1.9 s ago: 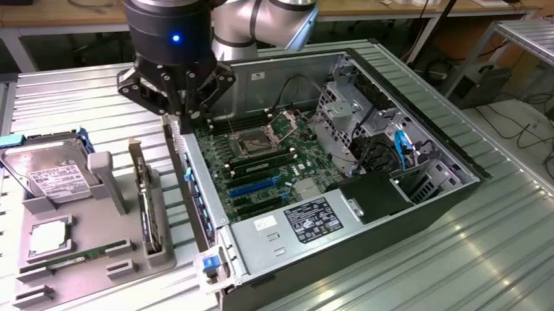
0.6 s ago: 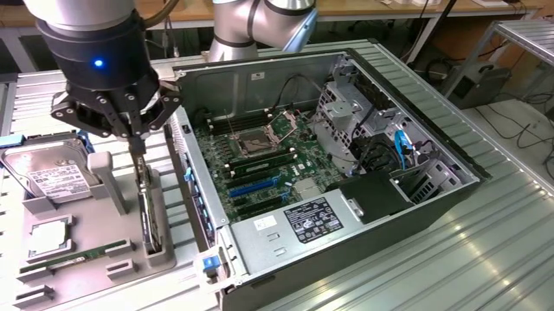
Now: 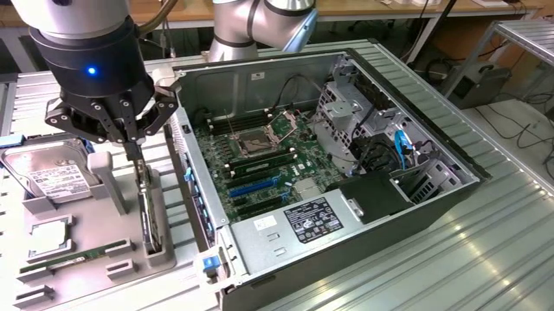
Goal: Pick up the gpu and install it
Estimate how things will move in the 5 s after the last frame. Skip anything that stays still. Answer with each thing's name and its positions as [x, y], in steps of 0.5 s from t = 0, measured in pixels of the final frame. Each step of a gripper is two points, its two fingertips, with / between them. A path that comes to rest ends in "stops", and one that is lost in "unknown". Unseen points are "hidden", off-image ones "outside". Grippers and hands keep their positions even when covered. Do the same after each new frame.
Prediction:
gripper: [136, 154]/[135, 155] [136, 154]/[135, 155] [136, 154]/[135, 155] [136, 156]/[135, 156] [134, 168]/[133, 168] [143, 176]/[126, 179] [145, 181]/[128, 185] [146, 186]/[130, 189] [150, 189]/[129, 194] [152, 192]/[131, 197] [153, 196]/[132, 201]

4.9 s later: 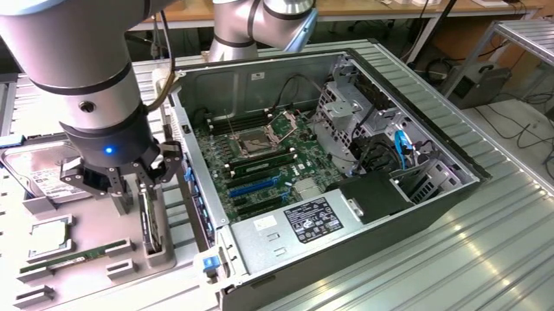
gripper: [153, 196]/[132, 200] [153, 198]/[133, 202] [154, 198]/[134, 202] [153, 200]/[134, 204] [154, 203]/[134, 207] [154, 205]/[135, 209] stops

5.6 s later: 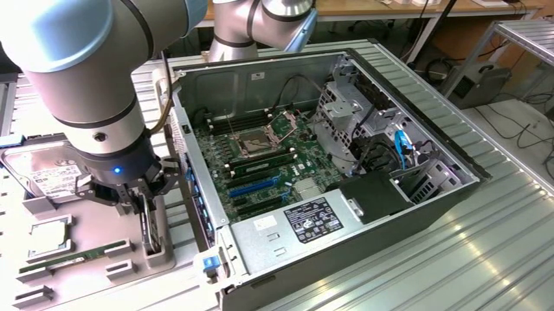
graphics card: [148, 207] [148, 207] [147, 205] [146, 203] [141, 193] [137, 184] [131, 170] [127, 157] [129, 146] [138, 132] [153, 120]
gripper: [151, 206]/[139, 209] [151, 206]/[139, 209] [150, 205]/[139, 208] [149, 202]/[138, 204] [146, 192]/[134, 195] [142, 183]/[130, 186] [137, 168]/[124, 171] [133, 154]/[118, 157] [133, 141]/[118, 144] [140, 126]/[124, 128] [155, 107]/[140, 109]

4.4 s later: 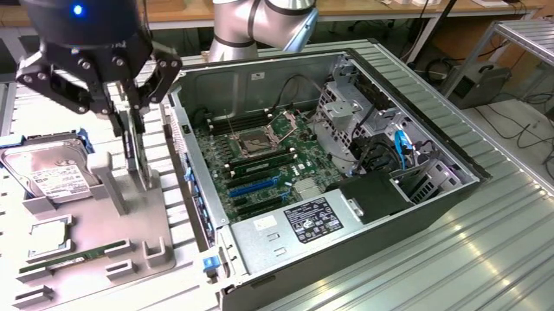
graphics card: [135, 134] [150, 122] [168, 113] [191, 110] [212, 108] [234, 109] [256, 111] [263, 112] [271, 113] [278, 115] [285, 116]
gripper: [138, 129]/[122, 132] [151, 111]/[136, 113] [170, 101]/[155, 104] [194, 97]/[180, 99] [213, 95]/[199, 96] [232, 95]/[219, 96] [258, 98]/[247, 99] [275, 100]/[264, 102] [287, 102]/[277, 104] [288, 106]/[278, 108] [289, 106]/[279, 108]

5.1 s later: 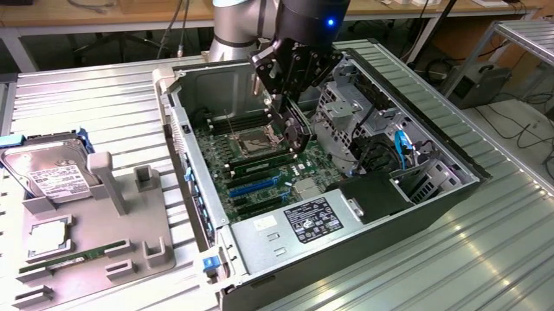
graphics card: [287, 117] [287, 116] [287, 116] [287, 116] [285, 115] [281, 115] [278, 114] [276, 115] [274, 116] stops
gripper: [289, 106]/[279, 108] [289, 106]/[279, 108] [289, 106]/[279, 108] [288, 106]/[279, 109] [287, 106]/[279, 110] [286, 108]/[279, 112] [285, 109]/[279, 113] [283, 111]/[279, 116] [282, 113]/[279, 119] stops

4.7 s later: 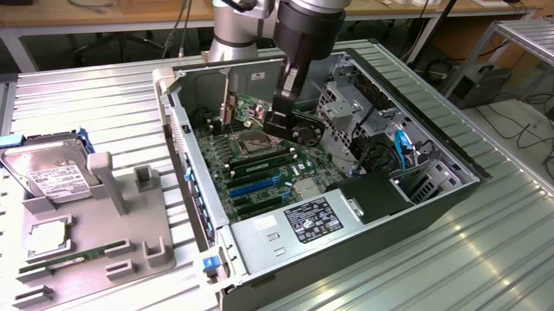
graphics card: [274, 118] [273, 120] [272, 122] [272, 124] [271, 127] [271, 129] [272, 131] [272, 131] [271, 133] [270, 136] [269, 139]
gripper: [281, 115]/[279, 122] [280, 117]/[279, 124] [279, 118]/[279, 126] [279, 120]/[280, 127] [279, 121]/[281, 128] [279, 122]/[281, 129] [279, 123]/[282, 130] [279, 123]/[282, 130] [279, 123]/[282, 131] [279, 125]/[282, 132] [276, 128]/[280, 135]

